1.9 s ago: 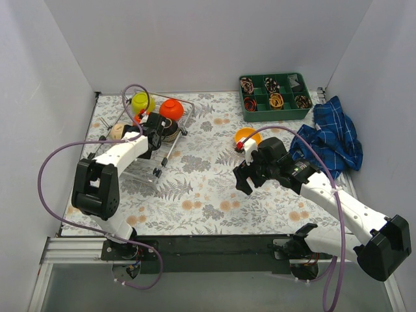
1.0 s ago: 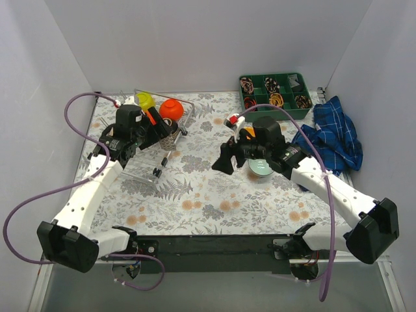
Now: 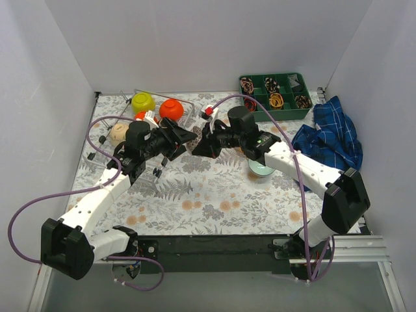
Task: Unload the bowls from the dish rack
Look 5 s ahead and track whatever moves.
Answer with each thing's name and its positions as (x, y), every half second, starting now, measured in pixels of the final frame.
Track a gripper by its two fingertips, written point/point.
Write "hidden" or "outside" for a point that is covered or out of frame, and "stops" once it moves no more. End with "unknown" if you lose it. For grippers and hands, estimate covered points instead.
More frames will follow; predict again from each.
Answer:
brown patterned bowl: (195, 140) hidden hidden (263, 161) stops
robot's left gripper: (189, 146)/(196, 135) (171, 133)/(187, 122) (138, 137)/(163, 130) (132, 139)/(157, 133) (132, 140)/(158, 135) (122, 140)/(146, 141) (116, 131)/(137, 139) (115, 130)/(135, 138) (117, 130)/(135, 140) (117, 130)/(134, 140) (120, 132)/(135, 141)
robot's right gripper: (193, 151)/(193, 150) (223, 156)/(223, 156) (253, 165)/(253, 165) (252, 167)/(257, 163) (246, 165)/(256, 159) (240, 165)/(257, 154) (240, 172)/(256, 160) (239, 174)/(255, 161) (239, 174)/(254, 161) stops

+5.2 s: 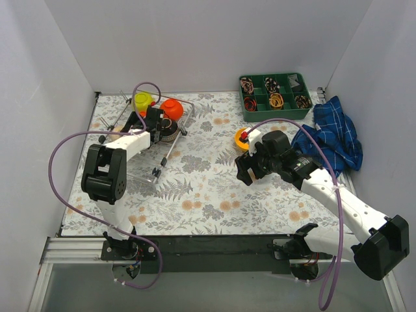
tan bowl: (119, 133) (118, 133) (120, 129) (125, 129) (126, 129) (124, 129) (135, 121) (182, 135) (218, 155) (224, 161) (221, 158)
robot's left gripper: (120, 133)/(135, 141) (123, 139)/(128, 140) (119, 142)/(133, 144) (114, 139)/(134, 133) (100, 143)/(112, 129) (116, 141)/(118, 139) (111, 130)/(112, 129) (172, 136)/(174, 136) (206, 157)/(207, 157) (209, 156)/(210, 156) (175, 143)/(199, 140)
robot's right gripper: (237, 176)/(252, 163) (234, 175)/(248, 162) (235, 179)/(248, 166) (236, 180)/(249, 167) (236, 180)/(250, 167) (238, 180)/(251, 168) (237, 174)/(251, 162) (228, 154)/(244, 145) (225, 151)/(241, 147) (234, 154)/(234, 154) (236, 157)/(236, 157)

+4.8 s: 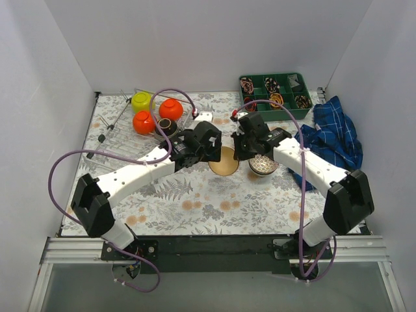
tan bowl: (224, 161) (219, 154) (220, 149) stops
robot's left gripper: (198, 151)/(216, 152) (155, 141)/(180, 136) (144, 142)/(167, 136) (137, 138)/(157, 127) (130, 133)/(144, 117) (127, 131)/(138, 115) (130, 129)/(142, 114) (133, 129)/(143, 113) (135, 130)/(143, 114) (135, 127)/(140, 115) (131, 131)/(138, 119)
robot's right gripper: (236, 157)/(236, 157) (231, 150)/(231, 150) (226, 145)/(234, 143) (235, 138)/(254, 132) (242, 156)/(261, 149) (239, 161)/(256, 152) stops

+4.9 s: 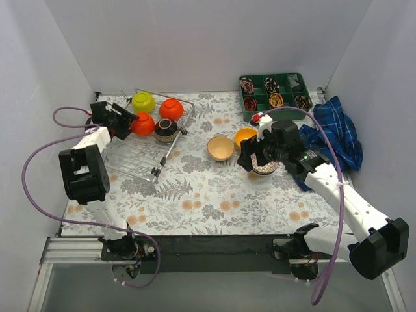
red-orange bowl: (142, 123) (133, 123) (152, 126) (188, 151) (207, 172) (212, 172) (218, 170) (226, 169) (241, 164) (237, 166) (234, 174)
robot's left gripper: (132, 130)/(139, 118) (121, 125)/(131, 115) (134, 118)/(151, 118) (175, 142)/(189, 153) (197, 160)/(207, 177) (202, 162)/(209, 180) (206, 164)/(211, 182) (196, 159)/(211, 182) (175, 147)/(198, 153) (150, 142)/(171, 134) (148, 146)/(168, 137)
robot's right gripper: (238, 161)/(254, 151) (236, 163)/(251, 152) (229, 155)/(242, 144) (219, 150)/(231, 139) (215, 159)/(220, 146) (212, 170)/(211, 158) (212, 174)/(211, 173) (216, 173)/(216, 173) (230, 170)/(230, 169) (223, 170)/(224, 169) (222, 178)/(223, 177)

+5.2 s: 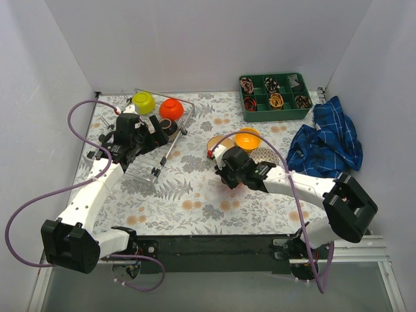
robot's left gripper: (147, 146)/(167, 137) (146, 144)/(167, 135) (142, 127)/(159, 114) (130, 119)/(139, 101) (132, 116)/(140, 99) (132, 110)/(139, 94) (133, 111)/(142, 95) (134, 112)/(145, 97) (135, 113)/(145, 97) (136, 110)/(141, 99) (136, 113)/(141, 102)
robot's right gripper: (223, 179)/(224, 179) (216, 187)/(225, 177) (207, 170)/(225, 155) (225, 165)/(243, 152) (232, 161)/(250, 150) (232, 163)/(249, 152) stops

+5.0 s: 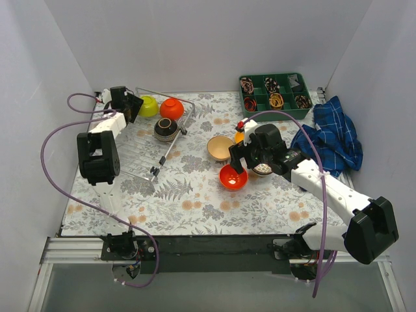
lime green bowl: (147, 107) (140, 102) (143, 103) (186, 127) (210, 155) (218, 164) (226, 173) (235, 172) (245, 161) hidden hidden
robot's left gripper: (136, 113)/(141, 102) (130, 111)/(137, 101) (123, 98)/(136, 93) (176, 121)/(189, 131) (204, 153)/(212, 167) (215, 162)/(221, 177) (218, 165)/(223, 180) (215, 168)/(222, 185) (182, 155)/(203, 168) (165, 142)/(185, 137) (148, 138)/(170, 129)
robot's right gripper: (231, 164)/(247, 153) (231, 163)/(248, 151) (233, 166)/(249, 154) (235, 160)/(253, 148) (236, 150)/(253, 140) (226, 166)/(231, 150) (223, 176)/(223, 167) (223, 179)/(223, 179) (237, 165)/(237, 165) (228, 176)/(228, 176) (205, 184)/(206, 184)

